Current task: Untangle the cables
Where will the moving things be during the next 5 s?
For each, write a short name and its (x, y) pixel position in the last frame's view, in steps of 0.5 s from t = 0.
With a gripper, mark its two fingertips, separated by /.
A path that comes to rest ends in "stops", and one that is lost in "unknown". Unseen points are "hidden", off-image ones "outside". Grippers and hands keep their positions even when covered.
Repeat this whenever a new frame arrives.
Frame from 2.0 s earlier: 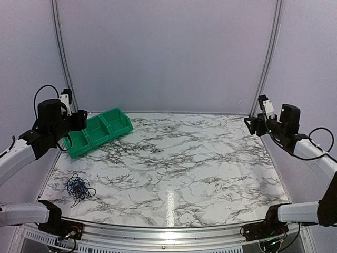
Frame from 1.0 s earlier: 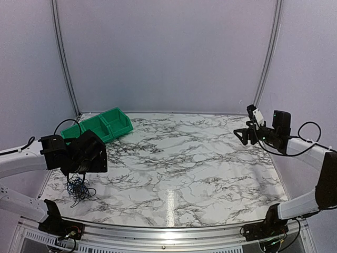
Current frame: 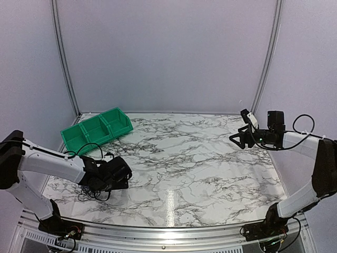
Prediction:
tangled blue and black cable bundle: (91, 190) (139, 179) (149, 177) stops
thin black cable: (91, 190) hidden (149, 176) stops
thin black cable: (91, 190) hidden (149, 177) stops
robot's left gripper: (106, 181)/(125, 180) (151, 170)/(171, 176) (130, 155)/(144, 157) (119, 167)/(132, 167) (113, 172)/(127, 170) (114, 171)/(127, 167) (117, 170)/(130, 167) (118, 169)/(131, 166) (119, 172)/(132, 168) (128, 169)/(140, 164) (136, 168)/(147, 162)
robot's right gripper: (230, 138)/(238, 131) (230, 138)/(238, 131) (210, 142)/(214, 134) (166, 161)/(166, 157) (147, 161)/(148, 157) (149, 167)/(150, 164) (148, 163)/(151, 158) (150, 161)/(152, 158) (150, 165)/(151, 164) (149, 158)/(149, 158) (148, 156)/(148, 155)

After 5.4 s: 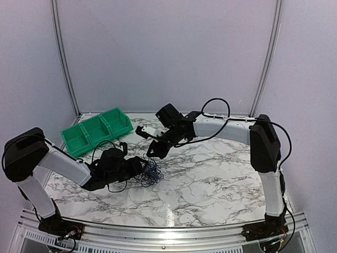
tangled blue and black cable bundle: (149, 173) (149, 173) (149, 173) (149, 173) (151, 173) (154, 171) (156, 170) (156, 171) (157, 174) stops
thin black cable: (149, 172) (149, 172) (149, 172) (149, 171) (149, 162) (149, 142) (164, 112) (202, 93) (205, 126) (204, 148) (203, 154)
thin black cable: (149, 173) (149, 173) (149, 173) (149, 173) (151, 173) (154, 171) (156, 170) (156, 171) (157, 174) stops
robot's left gripper: (139, 168)/(148, 163) (139, 168)/(148, 163) (133, 171)/(142, 165) (138, 165)/(147, 159) (143, 165)/(151, 159) (148, 164)/(152, 161) (149, 164)/(153, 161) (150, 165)/(154, 162) (149, 167)/(155, 164) (145, 153)/(153, 152) (178, 151)/(186, 153)
robot's right gripper: (148, 156)/(149, 155) (147, 159)/(150, 154) (146, 158)/(146, 158) (147, 156)/(147, 155) (145, 152)/(145, 152) (143, 102)/(143, 102) (166, 71)/(166, 71) (230, 40)/(230, 40) (229, 79)/(229, 79) (212, 126)/(212, 126) (208, 137)/(208, 137)

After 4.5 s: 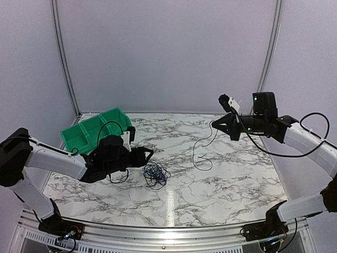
thin black cable: (204, 148) (203, 154) (202, 158) (201, 158) (204, 158) (201, 158) (189, 157) (152, 140) (112, 125) (78, 126) (71, 133)
robot's left gripper: (145, 153)/(153, 153) (175, 150)/(183, 152) (190, 160)/(197, 163) (192, 155)/(194, 156) (178, 160)/(187, 164) (191, 156)/(195, 157) (175, 152)/(175, 152) (147, 124)/(147, 124) (96, 103)/(96, 103) (64, 108)/(64, 108) (55, 113)/(55, 113)
robot's right gripper: (213, 125)/(213, 124) (208, 137)/(208, 137) (208, 137)/(208, 137) (208, 137)/(208, 137) (208, 137)/(208, 137) (208, 137)/(208, 136) (209, 147)/(209, 146) (204, 153)/(205, 147) (202, 163)/(204, 156) stops

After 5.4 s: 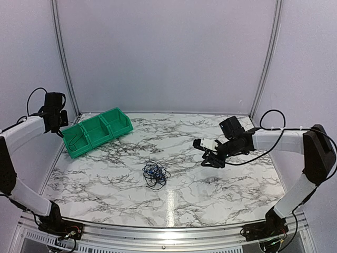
robot's left gripper: (56, 119)/(56, 119) (53, 126)/(53, 126) (64, 132)/(64, 132) (68, 131)/(68, 131) (73, 140)/(73, 140) (71, 140)/(75, 138) (69, 127)/(76, 125) (111, 123)/(116, 123) (112, 142)/(134, 146) (100, 149)/(122, 147) (105, 157)/(124, 153)
robot's right gripper: (202, 165)/(203, 158) (202, 165)/(203, 158) (202, 165)/(203, 159) (202, 165)/(204, 159) (203, 166)/(204, 159) (203, 166)/(204, 160) (203, 165)/(204, 159) (205, 161)/(207, 156) (195, 154)/(196, 148) (168, 154)/(169, 150) (157, 162)/(159, 158)

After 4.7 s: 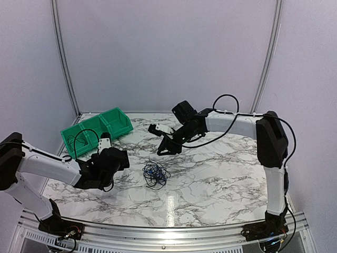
tangled blue and black cable bundle: (156, 175) (156, 175) (156, 175) (156, 175) (156, 175) (155, 175) (147, 181) (151, 182) (161, 185) (164, 184) (165, 184)
thin black cable: (156, 175) (156, 175) (156, 175) (156, 175) (156, 175) (155, 175) (149, 172) (152, 164) (161, 133) (185, 117) (203, 109)
robot's left gripper: (103, 154)/(124, 152) (106, 159)/(124, 154) (108, 159)/(125, 155) (109, 161)/(126, 157) (110, 162)/(127, 158) (117, 161)/(134, 157) (139, 156)/(149, 158) (156, 162)/(161, 163) (163, 170)/(165, 170) (166, 169)/(167, 169) (166, 169)/(167, 169)
robot's right gripper: (159, 154)/(160, 150) (156, 163)/(157, 159) (152, 163)/(153, 159) (152, 161)/(152, 161) (150, 165)/(151, 162) (150, 161)/(150, 161) (141, 145)/(141, 145) (138, 133)/(138, 132) (151, 74)/(151, 73) (209, 40)/(209, 40) (226, 36)/(226, 36)

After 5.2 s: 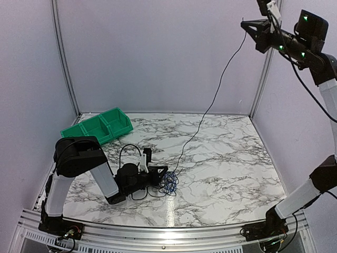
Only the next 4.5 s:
tangled blue and black cable bundle: (166, 184) (166, 184) (167, 183) (166, 182) (176, 177) stops
thin black cable: (210, 106) (214, 103) (211, 130) (202, 136) (196, 144) (193, 147) (193, 146) (195, 145) (196, 147) (198, 147)
robot's left gripper: (167, 169)/(167, 169) (167, 169)/(168, 169) (162, 166)/(169, 167) (171, 152)/(180, 156) (171, 152)/(182, 157) (151, 161)/(165, 169) (159, 141)/(175, 147) (191, 152)/(203, 160) (195, 153)/(205, 158) (194, 151)/(204, 157)
robot's right gripper: (242, 24)/(242, 24) (245, 33)/(245, 33) (217, 95)/(217, 95) (206, 101)/(206, 101) (191, 112)/(191, 112) (191, 118)/(191, 118) (194, 112)/(194, 112) (195, 116)/(195, 116) stops

